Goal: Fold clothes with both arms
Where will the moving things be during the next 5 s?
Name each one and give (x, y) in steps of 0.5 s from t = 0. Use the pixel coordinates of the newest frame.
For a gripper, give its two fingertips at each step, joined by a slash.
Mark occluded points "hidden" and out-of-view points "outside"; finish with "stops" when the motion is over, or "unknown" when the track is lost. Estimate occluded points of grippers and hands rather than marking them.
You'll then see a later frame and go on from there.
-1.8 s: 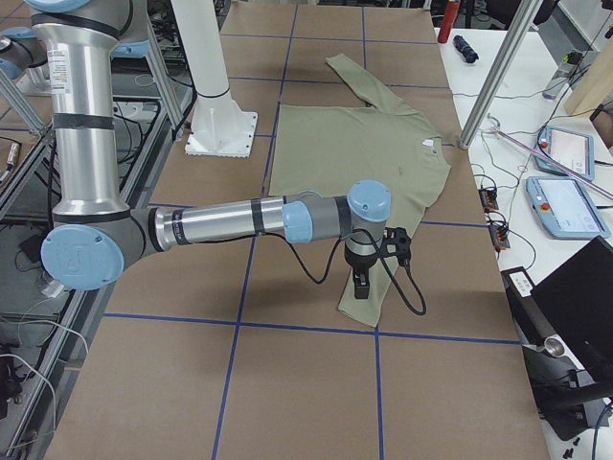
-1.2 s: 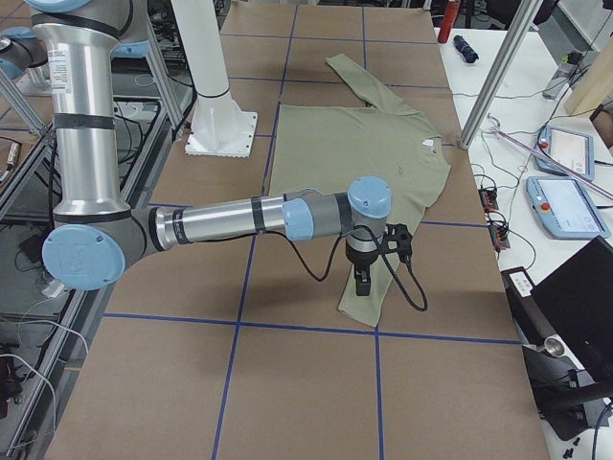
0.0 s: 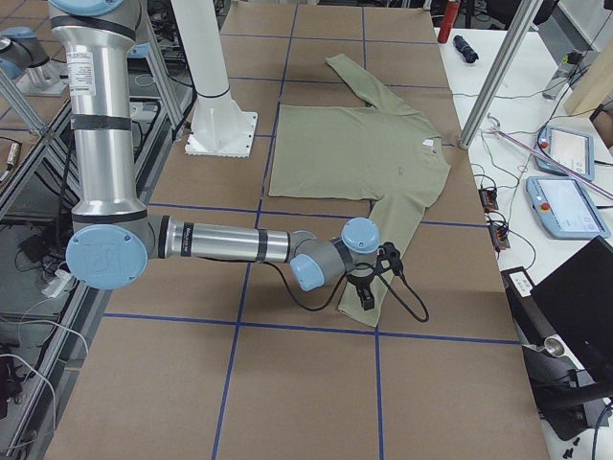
olive green long-sleeve shirt: (362, 167) (362, 167) (362, 167) (362, 167) (362, 167) (362, 167) (362, 166) (363, 162) (361, 156) (359, 150) (359, 149)
robot's right gripper: (355, 275)/(365, 302) (358, 290)/(368, 318) (358, 299)/(366, 327) (356, 302)/(363, 330) (354, 302)/(362, 329) (356, 310)/(359, 321) (361, 306)/(361, 306) (388, 256)/(388, 257) (408, 176)/(408, 177) (397, 105)/(398, 105) (368, 91)/(368, 91)

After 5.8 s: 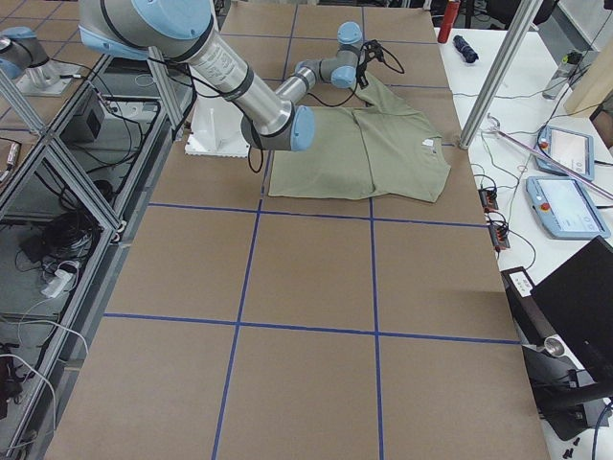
robot's left gripper: outside outside/(358, 1) (357, 14)/(356, 21) (344, 34)/(346, 40) (332, 47)/(336, 54) (331, 50)/(335, 58) (331, 51)/(335, 60) (332, 53)/(335, 61) (333, 57)/(335, 60) (334, 58)/(334, 58) (344, 62)/(344, 62)
robot's right gripper: (360, 82)/(363, 87) (355, 71)/(362, 87) (359, 79)/(362, 96) (361, 110)/(362, 128) (354, 133)/(357, 150) (350, 139)/(354, 156) (350, 138)/(354, 156) (350, 137)/(354, 154) (349, 135)/(352, 152) (349, 134)/(352, 152) (344, 140)/(347, 158)

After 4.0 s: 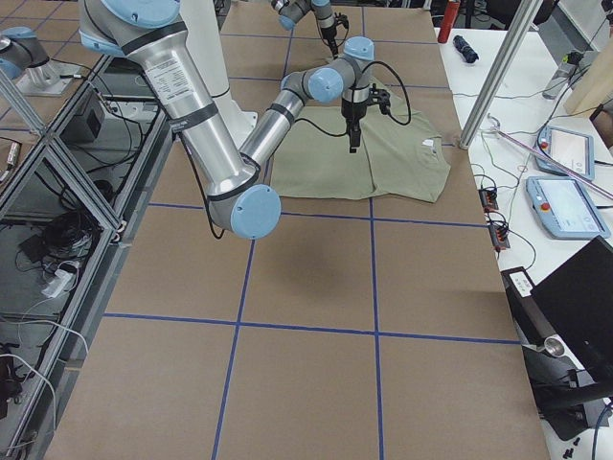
robot's left gripper: (333, 57)/(335, 60) (334, 58)/(334, 58) (343, 61)/(343, 62) (369, 64)/(370, 64) (394, 71)/(395, 71) (383, 98)/(383, 98) (370, 129)/(370, 129) (363, 143)/(364, 143) (350, 151)/(357, 157) (355, 140)/(363, 149) (351, 105)/(354, 114)
robot's right gripper: (349, 135)/(352, 152) (349, 134)/(352, 152) (345, 139)/(347, 157) (334, 157)/(335, 176) (330, 169)/(329, 189) (333, 172)/(331, 193) (334, 174)/(332, 195) (335, 175)/(333, 196) (336, 174)/(334, 195) (338, 170)/(337, 191) (330, 158)/(328, 179)

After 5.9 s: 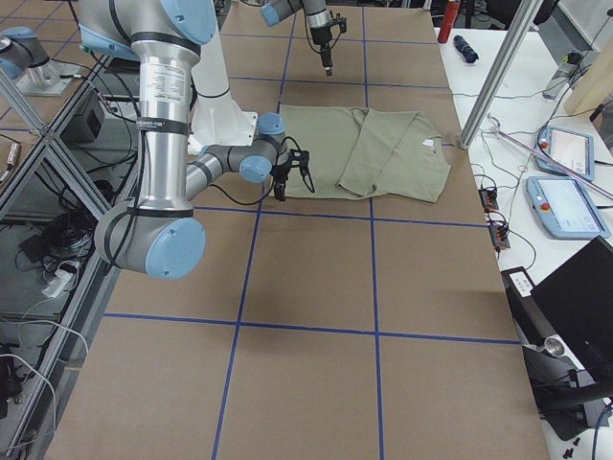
robot's left gripper: (330, 68)/(329, 75) (329, 67)/(328, 74) (328, 65)/(327, 72) (328, 65)/(327, 72) (328, 65)/(327, 72) (318, 70)/(318, 79) (285, 90)/(287, 100) (282, 97)/(284, 108) (282, 100)/(284, 110) (282, 102)/(283, 112) (281, 105)/(282, 112)
robot's right gripper: (285, 181)/(283, 200) (278, 183)/(275, 202) (276, 183)/(273, 201) (275, 186)/(273, 202) (274, 193)/(274, 194) (275, 186)/(275, 187) (274, 181)/(274, 182) stops

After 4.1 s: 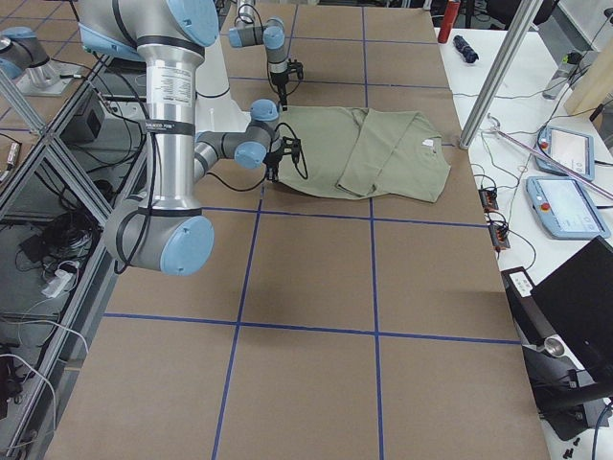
olive green long-sleeve shirt: (359, 154) (360, 154) (360, 154) (359, 154) (357, 152) (349, 150) (332, 147) (340, 148) (350, 149) (358, 147) (361, 147)
robot's left gripper: (282, 100)/(284, 110) (282, 103)/(283, 112) (281, 106)/(282, 112) (281, 109)/(281, 109) (280, 99)/(281, 100) (264, 87)/(264, 87) (245, 81)/(245, 82) (274, 74)/(274, 74) (308, 67)/(308, 67) (335, 72)/(335, 72) (358, 78)/(358, 78)
robot's right gripper: (275, 181)/(275, 181) (277, 181)/(277, 181) (277, 181)/(277, 182) (278, 182)/(278, 182) (277, 179)/(277, 180) (260, 167)/(260, 168) (248, 156)/(248, 157) (277, 155)/(277, 156) (325, 157)/(325, 158) (368, 156)/(368, 157) (389, 158)/(389, 159)

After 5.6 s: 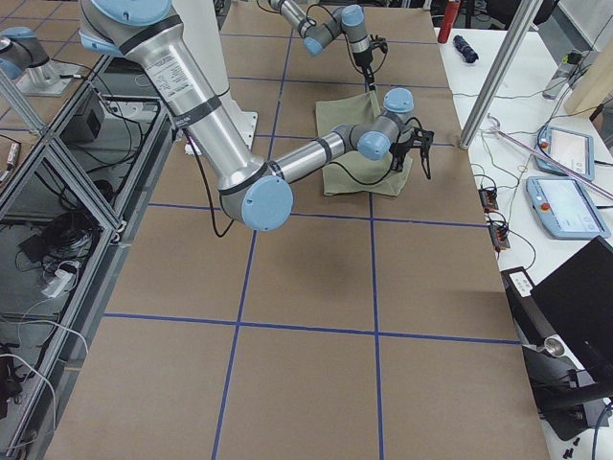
robot's left gripper: (371, 89)/(371, 89) (376, 92)/(376, 92) (382, 93)/(382, 93) (384, 94)/(384, 94) (384, 94)/(385, 95) (384, 93)/(386, 95) (383, 85)/(389, 94) stops
robot's right gripper: (399, 169)/(399, 170) (402, 168)/(402, 169) (404, 168)/(404, 169) (407, 171)/(407, 172) (408, 169)/(407, 169) (408, 166)/(407, 169) (403, 162)/(400, 179) (361, 167)/(358, 187) (338, 176)/(335, 196) (335, 180)/(333, 198) (332, 189)/(332, 191)

